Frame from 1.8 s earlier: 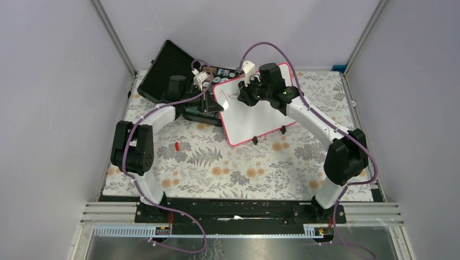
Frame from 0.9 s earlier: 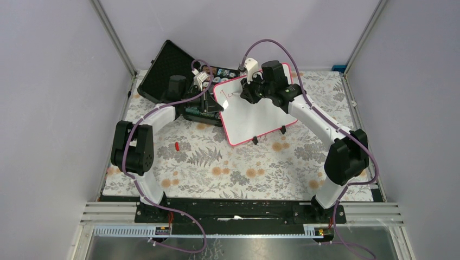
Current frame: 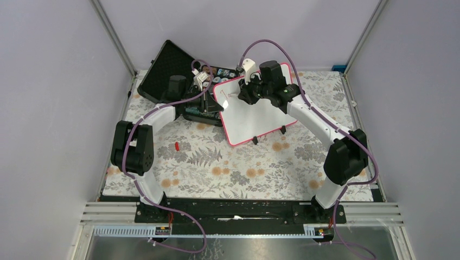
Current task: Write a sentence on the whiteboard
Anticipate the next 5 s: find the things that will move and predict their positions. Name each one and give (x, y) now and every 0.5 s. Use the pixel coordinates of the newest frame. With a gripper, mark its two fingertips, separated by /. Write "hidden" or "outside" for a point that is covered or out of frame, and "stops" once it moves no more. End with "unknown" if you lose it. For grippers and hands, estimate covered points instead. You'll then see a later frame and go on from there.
white marker with red tip: (240, 95) (240, 95) (242, 95) (245, 93) (245, 93) (245, 93) (245, 94) (246, 93) (248, 90) (247, 97) (247, 104)
robot's right gripper: (238, 95)/(240, 93) (238, 95)/(240, 93) (240, 94)/(241, 93) (245, 91)/(247, 89) (243, 93)/(245, 92) (243, 92)/(244, 90) (244, 95)/(245, 93) (245, 93)/(247, 91) (247, 89)/(248, 87) (246, 98)/(248, 96) (247, 105)/(248, 103)

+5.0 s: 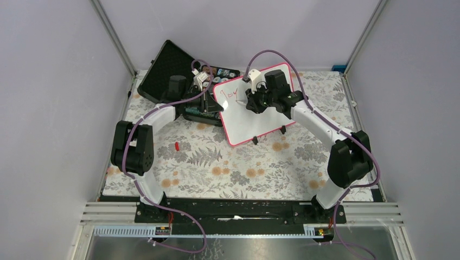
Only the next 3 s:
white marker with red tip: (247, 105) (244, 93) (250, 100) (251, 115) (251, 116) (254, 114) (272, 101)
robot's left gripper: (224, 109)/(224, 109) (222, 108)/(225, 109) (206, 94)/(213, 104) (236, 118)/(236, 133) (237, 128)/(237, 129) (234, 118)/(237, 130) (168, 92)/(184, 96)
robot's right gripper: (246, 106)/(248, 104) (242, 94)/(244, 92) (246, 107)/(247, 105) (239, 125)/(240, 124) (239, 127)/(241, 125) (242, 121)/(243, 121) (280, 104)/(280, 104)

